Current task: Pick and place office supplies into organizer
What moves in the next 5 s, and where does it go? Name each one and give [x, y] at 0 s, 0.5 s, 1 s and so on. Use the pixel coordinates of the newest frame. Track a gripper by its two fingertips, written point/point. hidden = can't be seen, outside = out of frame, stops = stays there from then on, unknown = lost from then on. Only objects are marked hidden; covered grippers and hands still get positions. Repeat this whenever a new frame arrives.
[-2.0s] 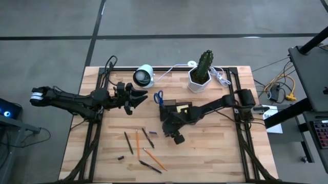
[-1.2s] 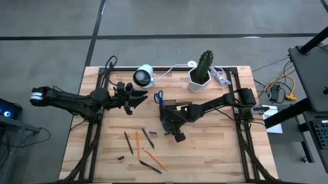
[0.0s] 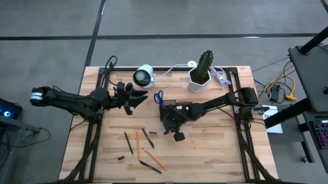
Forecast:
dark USB drive with silver tip: [168, 132] hidden hidden hidden hidden hidden hidden hidden hidden hidden [173, 115]
robot's right gripper: [166, 131]/[166, 131] [164, 121]/[164, 121] [167, 111]/[167, 111] [171, 112]/[171, 112] [171, 112]/[171, 112] [171, 114]/[171, 114] [172, 114]/[172, 114] [172, 114]/[172, 113] [171, 114]/[171, 113] [168, 112]/[168, 111] [172, 103]/[172, 102]

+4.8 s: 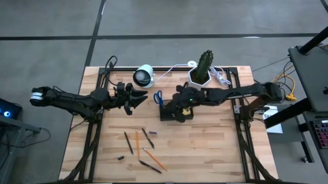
robot's left gripper: [147, 92]/[147, 96] [147, 92]/[147, 96] [147, 92]/[147, 96] [149, 93]/[149, 97] [155, 99]/[154, 103] [161, 114]/[159, 119] [158, 127]/[158, 133] [154, 131]/[154, 136] stops
robot's right gripper: [167, 107]/[167, 105] [184, 101]/[184, 99] [205, 95]/[205, 94] [212, 95]/[212, 93] stops

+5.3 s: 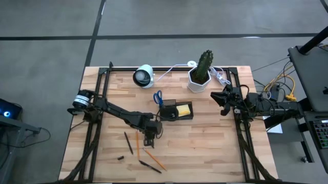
robot's left gripper: [153, 130]/[154, 136] [153, 131]/[154, 136] [153, 133]/[153, 134] [153, 134]/[153, 134] [153, 134]/[153, 134] [154, 133]/[154, 133] [157, 125]/[157, 126] [163, 117]/[163, 117] [166, 113]/[166, 113] stops

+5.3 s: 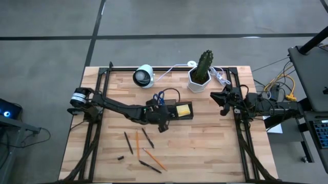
robot's left gripper: [166, 114]/[166, 114] [165, 115]/[165, 115] [165, 117]/[165, 117] [166, 118]/[166, 118] [165, 118]/[166, 119] [166, 118]/[166, 119] [168, 117]/[169, 118] [169, 119]/[169, 120] [168, 124]/[168, 127] [160, 129]/[161, 134] [139, 143]/[141, 147]

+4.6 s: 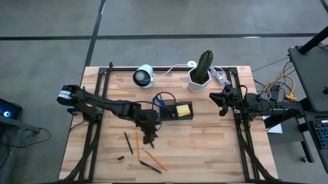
robot's left gripper: [156, 132]/[157, 137] [138, 145]/[139, 150] [124, 150]/[125, 155] [118, 153]/[120, 158] [119, 154]/[121, 160] [119, 155]/[120, 160] [118, 154]/[120, 159] [119, 156]/[120, 162] [119, 156]/[120, 161] [119, 159]/[119, 159] [124, 155]/[124, 155]

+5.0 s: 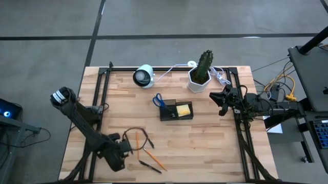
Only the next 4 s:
small black USB drive: [126, 156] [140, 139] [155, 123] [165, 115] [171, 112] [172, 111] [173, 110] hidden hidden
robot's left gripper: [124, 155]/[124, 155] [139, 135]/[139, 135] [156, 119]/[156, 119] [164, 111]/[164, 111] [168, 112]/[168, 112] [165, 115]/[165, 115] stops

